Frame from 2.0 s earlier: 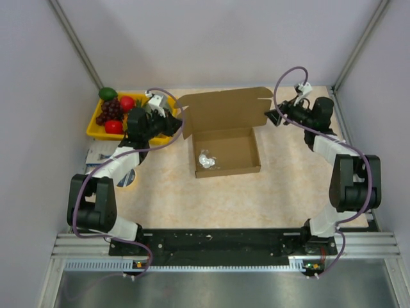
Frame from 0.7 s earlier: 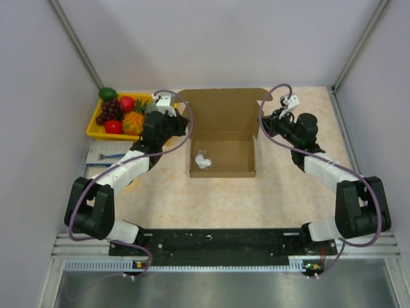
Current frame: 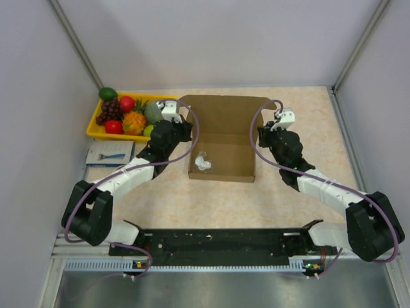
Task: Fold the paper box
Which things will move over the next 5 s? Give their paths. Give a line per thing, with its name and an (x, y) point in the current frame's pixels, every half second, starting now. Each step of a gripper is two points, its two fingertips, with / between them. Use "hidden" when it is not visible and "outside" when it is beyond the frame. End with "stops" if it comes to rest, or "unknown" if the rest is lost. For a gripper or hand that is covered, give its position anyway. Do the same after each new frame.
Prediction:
brown cardboard box: (224, 138) (224, 143) (223, 154) (225, 157) (225, 159) (223, 160) (221, 162) (220, 164) (221, 166) stops
small clear plastic bag: (203, 162) (204, 160) (207, 152) (209, 155) (210, 156) hidden hidden hidden hidden hidden hidden
robot's left gripper: (192, 124)/(192, 124) (193, 131)/(193, 131) (193, 151)/(193, 151) (192, 157)/(192, 157) (192, 158)/(192, 158) (187, 175)/(196, 176) (189, 168)/(193, 171) (195, 164)/(196, 163) (195, 171)/(198, 171) (200, 169)/(203, 168) (184, 161)/(198, 162)
robot's right gripper: (258, 127)/(258, 127) (258, 137)/(258, 137) (253, 153)/(256, 152) (252, 179)/(260, 177) (217, 130)/(219, 132) (208, 147)/(210, 150) (209, 155)/(210, 157) (214, 156)/(216, 157) (232, 174)/(233, 175) (240, 172)/(240, 173) (247, 163)/(253, 165)

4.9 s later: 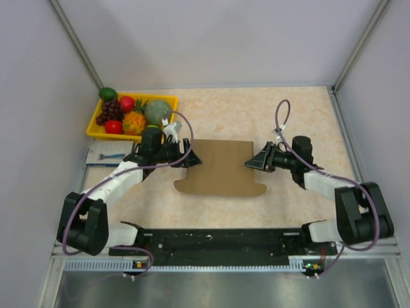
brown cardboard box: (221, 168) (221, 167) (221, 169) (222, 171) (222, 169) (222, 166) (217, 167) (222, 165) (224, 178) (225, 190) (227, 188)
robot's left gripper: (189, 161)/(201, 161) (186, 175)/(195, 173) (187, 174)/(196, 171) (174, 175)/(188, 172) (158, 177)/(172, 167) (159, 182)/(172, 169) (152, 163)/(166, 156) (161, 155)/(172, 160) (167, 150)/(179, 164) (163, 155)/(173, 162) (179, 159)/(190, 168)
robot's right gripper: (245, 163)/(247, 164) (249, 173)/(259, 173) (245, 176)/(252, 178) (234, 185)/(249, 174) (225, 205)/(224, 189) (221, 186)/(221, 185) (218, 175)/(218, 175) (227, 167)/(227, 167) (229, 169)/(229, 169) (227, 173)/(227, 173) (227, 167)/(227, 167)

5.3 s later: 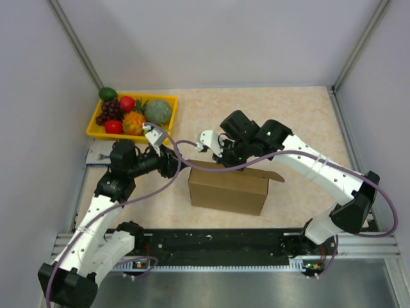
robot's left gripper: (182, 155)/(189, 162) (188, 166)/(188, 167) stops
robot's right gripper: (227, 168)/(227, 168) (227, 168)/(227, 167) (257, 166)/(275, 158) (268, 170)/(280, 166) (269, 171)/(271, 170) (269, 171)/(269, 171) (267, 168)/(267, 168) (269, 167)/(269, 167) (267, 168)/(267, 168) stops

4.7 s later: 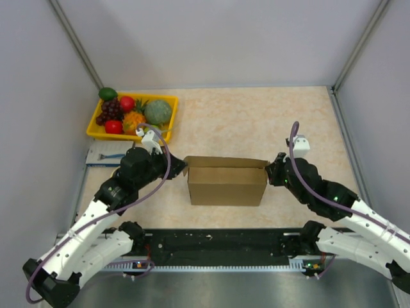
brown cardboard box: (227, 181) (226, 181) (226, 181) (226, 183) (227, 185) (230, 190) (230, 192) (229, 194) stops
robot's left gripper: (187, 163)/(187, 163) (187, 164)/(187, 164) (188, 164)/(188, 164) (189, 167)/(189, 167) (188, 170)/(188, 170) (192, 172)/(192, 172) (191, 174)/(191, 174) (192, 175)/(192, 175) (191, 176)/(192, 176) (175, 185)/(186, 190) (179, 155)/(194, 155)
robot's right gripper: (266, 167)/(266, 167) (265, 167)/(265, 167) (265, 167)/(265, 167) (265, 167)/(265, 167) (263, 171)/(265, 171) (250, 155)/(266, 153) (215, 162)/(218, 165) (220, 171)/(221, 172) (220, 177)/(221, 178) stops

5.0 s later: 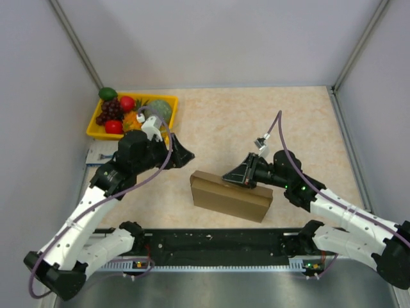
brown cardboard box: (231, 196) (232, 197) (232, 199) (232, 200) (231, 203) (231, 202) (227, 195) (226, 185) stops
robot's left gripper: (178, 156)/(193, 155) (190, 176)/(198, 173) (192, 179)/(196, 178) (193, 180)/(196, 179) (193, 181)/(196, 180) (192, 181)/(196, 180) (190, 179)/(193, 178) (186, 175)/(190, 173) stops
robot's right gripper: (222, 177)/(223, 177) (222, 178)/(223, 178) (223, 178)/(224, 179) (246, 177)/(258, 181) (262, 189)/(273, 202) (262, 204)/(275, 218) (250, 199)/(262, 212) (249, 175)/(264, 182) (260, 173)/(269, 180) (260, 172)/(266, 178) (261, 173)/(264, 177)

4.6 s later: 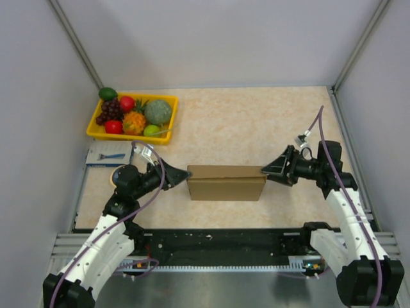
brown cardboard box: (226, 182) (225, 182) (225, 182) (225, 189) stops
robot's right gripper: (261, 170)/(267, 176) (261, 173)/(264, 176) (261, 172)/(262, 175) (260, 172)/(263, 177) (266, 155)/(269, 156) (247, 177)/(247, 177) (217, 179)/(217, 179) (178, 185)/(178, 185) (183, 192)/(183, 192) (184, 193)/(184, 193) (239, 146)/(239, 146)

